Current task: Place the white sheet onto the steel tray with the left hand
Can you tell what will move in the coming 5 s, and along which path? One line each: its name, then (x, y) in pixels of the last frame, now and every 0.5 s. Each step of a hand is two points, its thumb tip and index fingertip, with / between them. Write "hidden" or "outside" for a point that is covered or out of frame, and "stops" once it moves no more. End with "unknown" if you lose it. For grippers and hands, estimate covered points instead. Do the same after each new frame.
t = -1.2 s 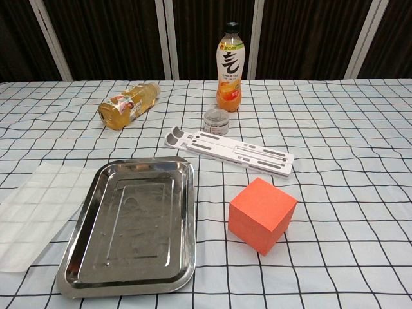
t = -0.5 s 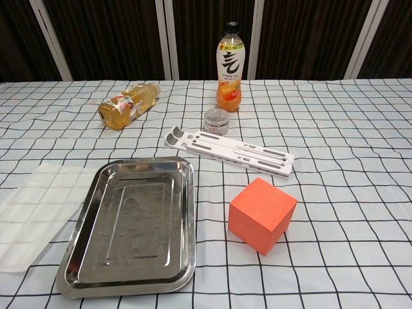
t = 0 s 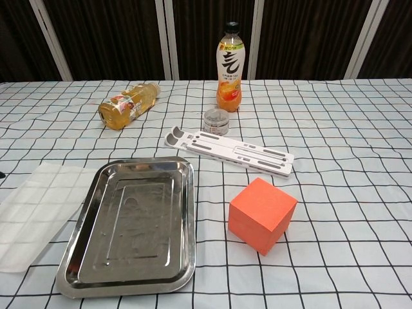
white paper sheet: (33, 212) (33, 212) (36, 212) (41, 210) (49, 176) (87, 147) (142, 175) (157, 212) (147, 226) stops
left robot hand: (0, 229)/(5, 176) (0, 234)/(12, 191) (0, 238)/(2, 216) (0, 237)/(0, 230) (6, 177)/(7, 172) (46, 124)/(48, 118) (98, 167)/(100, 163) (106, 223)/(113, 216) (99, 241)/(117, 227) (73, 254)/(137, 194) (82, 228)/(136, 199)

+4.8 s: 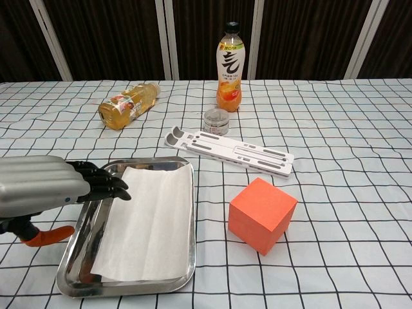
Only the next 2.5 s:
left robot hand: (74, 230)/(130, 198) (95, 226)/(145, 200) (97, 233)/(144, 206) (93, 232)/(142, 204) (92, 230)/(141, 201) (94, 226)/(145, 188)

